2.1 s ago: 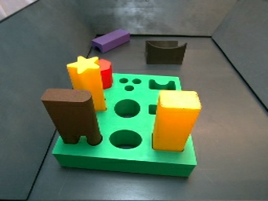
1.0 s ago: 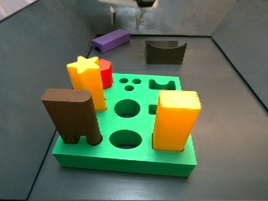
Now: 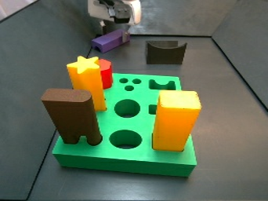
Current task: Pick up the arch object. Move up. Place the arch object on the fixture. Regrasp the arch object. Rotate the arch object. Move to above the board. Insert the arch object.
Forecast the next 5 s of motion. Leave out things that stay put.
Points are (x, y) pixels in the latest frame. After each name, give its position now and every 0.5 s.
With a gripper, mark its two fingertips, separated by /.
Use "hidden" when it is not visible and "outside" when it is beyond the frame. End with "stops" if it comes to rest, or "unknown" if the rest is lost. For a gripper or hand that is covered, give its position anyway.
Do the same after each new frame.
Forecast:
purple arch block: (111, 41) (111, 41) (111, 41) (111, 37) (111, 31) (111, 23) (109, 11) (109, 0) (117, 0) (132, 2) (149, 3)
gripper: (124, 40)/(106, 36) (120, 45)/(110, 43) (118, 45)/(111, 43) (118, 44)/(111, 42) (119, 38)/(111, 36) (118, 28)/(110, 26) (118, 14)/(109, 13) outside outside (142, 3)/(129, 4) (157, 7)/(144, 9)

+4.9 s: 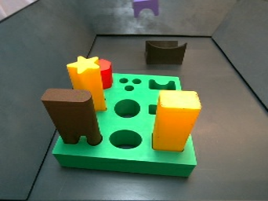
purple arch block: (145, 3) (162, 1) (174, 0) (171, 0) (170, 17) (169, 37) (169, 41) stops
gripper: (154, 6)/(141, 8) (167, 5)/(154, 7) (177, 6)/(164, 7) (177, 6)/(164, 7) (174, 29)/(162, 29) (173, 47)/(162, 47) (173, 48)/(162, 48) (183, 39)/(157, 38) (188, 17)/(160, 17) outside outside

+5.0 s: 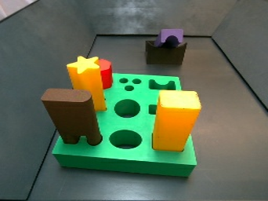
purple arch block: (168, 42) (168, 42) (168, 42) (168, 42) (168, 42) (168, 42) (168, 42) (168, 42) (167, 39) (161, 24) (152, 7)
gripper: outside outside outside outside outside outside (190, 4)/(159, 3) (185, 27)/(157, 27) (177, 42)/(162, 42) (168, 26)/(156, 26) (159, 4)/(147, 4)

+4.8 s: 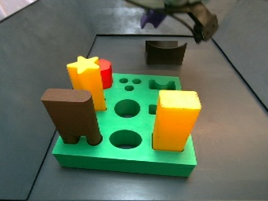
purple arch block: (156, 12) (147, 0) (132, 0) (124, 0) (125, 0) (124, 1) (121, 2) (119, 3) stops
gripper: (163, 13)/(151, 13) outside outside outside outside outside outside outside outside outside outside

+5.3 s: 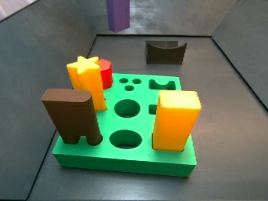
purple arch block: (118, 3) (118, 3) (118, 3) (116, 10) (118, 30) (119, 38) stops
gripper: outside outside outside outside (113, 21)/(125, 21) (114, 28)/(126, 28) (114, 28)/(126, 28) (107, 24)/(134, 24) (104, 3)/(133, 3) (103, 2)/outside (105, 3)/outside

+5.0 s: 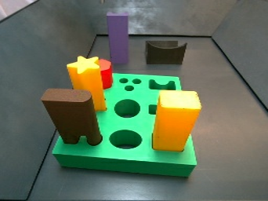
purple arch block: (118, 38) (118, 38) (118, 38) (118, 38) (118, 38) (118, 38) (118, 38) (118, 38) (118, 38) (119, 35) (120, 31)
gripper: (105, 3)/outside (108, 4)/outside (113, 5)/outside (118, 5)/outside (123, 4)/outside (128, 4)/outside (131, 2)/outside (132, 1)/(104, 1) (132, 9)/(103, 8) (132, 27)/(105, 26) (127, 25)/(114, 25)

